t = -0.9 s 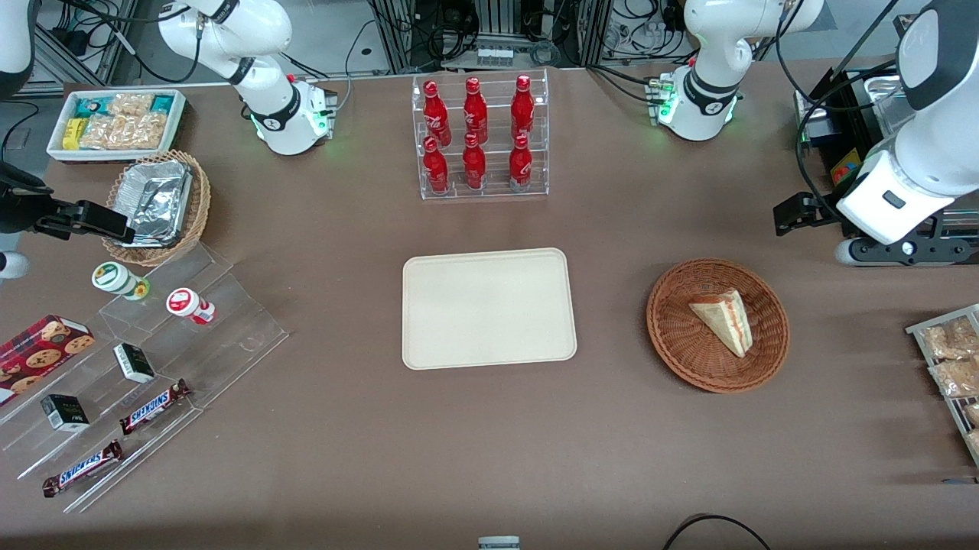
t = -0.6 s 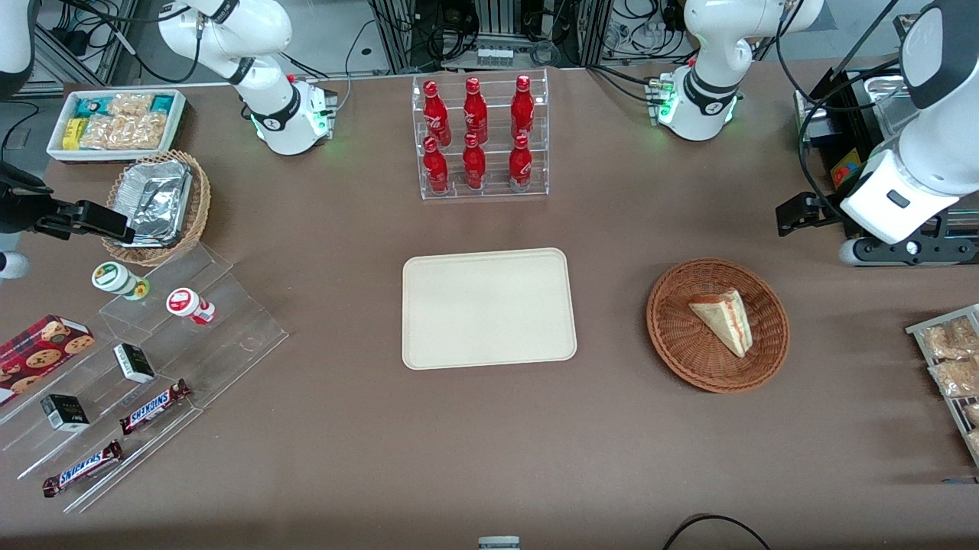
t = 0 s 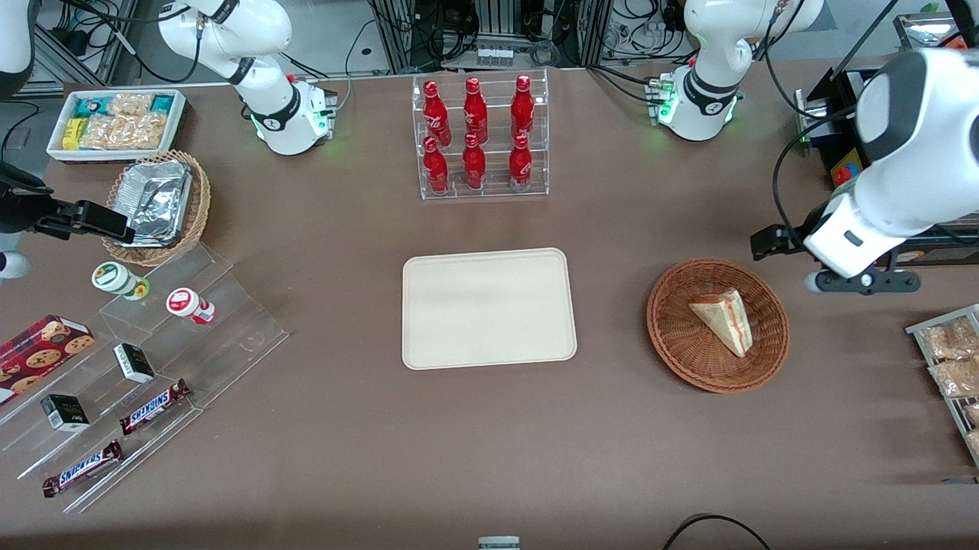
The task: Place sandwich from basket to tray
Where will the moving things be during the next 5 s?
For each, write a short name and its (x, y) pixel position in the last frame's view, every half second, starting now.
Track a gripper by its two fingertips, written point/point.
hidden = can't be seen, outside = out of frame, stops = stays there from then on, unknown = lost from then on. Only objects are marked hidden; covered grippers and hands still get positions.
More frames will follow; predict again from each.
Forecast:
triangular sandwich: (725, 321) (725, 321) (725, 321) (725, 321) (725, 321) (725, 321) (725, 321) (726, 317) (686, 308) (606, 305) (562, 304)
gripper: (757, 256)/(812, 256) (731, 284)/(779, 283) (728, 294)/(774, 292) (728, 310)/(765, 291) (721, 316)/(752, 291) (716, 315)/(745, 290) (714, 314)/(734, 295) (720, 306)/(729, 298) (684, 289)/(691, 285) (605, 275)/(612, 273) (541, 284)/(548, 283)

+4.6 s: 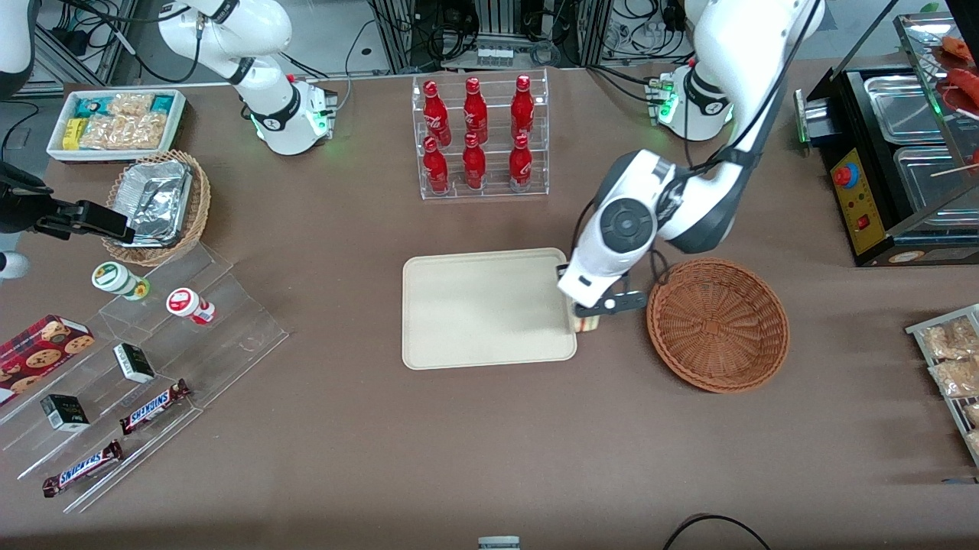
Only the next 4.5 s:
triangular sandwich: (583, 304) (554, 305) (524, 305) (496, 306) stops
gripper: (583, 278)/(590, 277) (525, 285)/(532, 284) (496, 287)/(503, 286) (495, 289)/(502, 287) (495, 290)/(502, 288) (480, 294)/(513, 286) (473, 291)/(515, 281) (506, 284)/(552, 277) (622, 286)/(674, 281) (720, 266)/(775, 264)

